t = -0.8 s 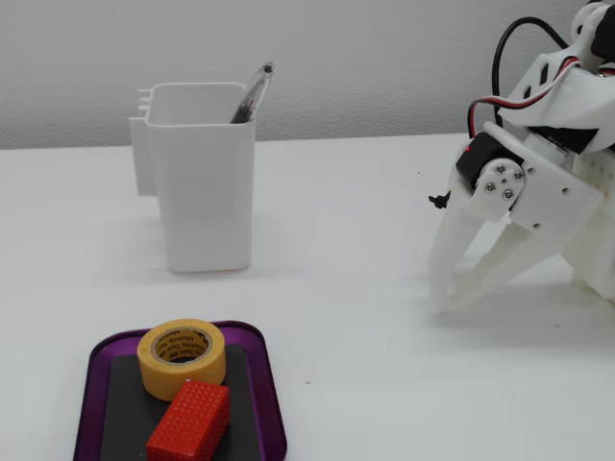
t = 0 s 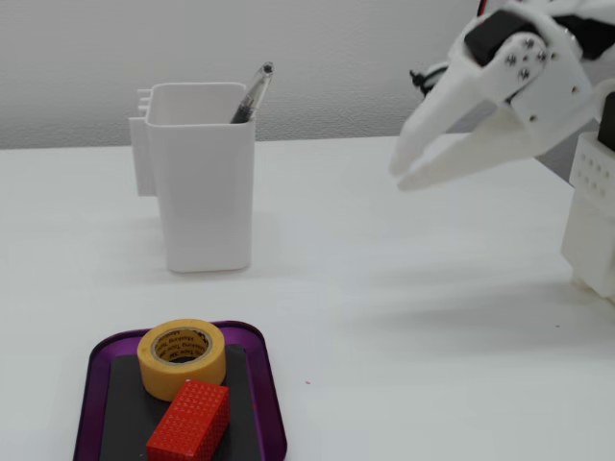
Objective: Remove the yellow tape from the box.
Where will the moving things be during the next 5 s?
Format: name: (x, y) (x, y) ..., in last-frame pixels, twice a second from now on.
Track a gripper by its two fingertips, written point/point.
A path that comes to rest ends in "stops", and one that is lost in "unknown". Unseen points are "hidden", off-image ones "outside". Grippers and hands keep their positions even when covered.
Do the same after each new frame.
yellow tape roll: (182, 359) (182, 359) (182, 359) (186, 358) (197, 356) (228, 284) (314, 242) (351, 326) (344, 339) stops
white robot gripper: (395, 173)/(402, 186) (317, 225)/(346, 231) (240, 277)/(291, 275) (199, 317)/(257, 312) (212, 337)/(255, 339) (246, 282)/(277, 291) (332, 245)/(356, 256) (348, 307)/(391, 311) (356, 174)/(401, 209) (366, 240)/(412, 268) (394, 263)/(419, 282)

